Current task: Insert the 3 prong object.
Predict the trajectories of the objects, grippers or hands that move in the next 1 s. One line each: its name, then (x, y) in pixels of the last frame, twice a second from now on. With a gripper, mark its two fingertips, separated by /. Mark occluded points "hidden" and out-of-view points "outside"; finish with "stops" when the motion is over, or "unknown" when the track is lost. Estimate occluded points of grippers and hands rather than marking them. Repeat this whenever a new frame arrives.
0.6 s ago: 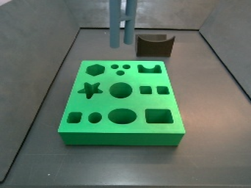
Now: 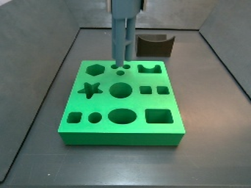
blue three-prong peg: (124, 24) (123, 31) (123, 38)
robot gripper: (110, 13)/(144, 11) (110, 22)/(140, 18) (111, 31)/(139, 28)

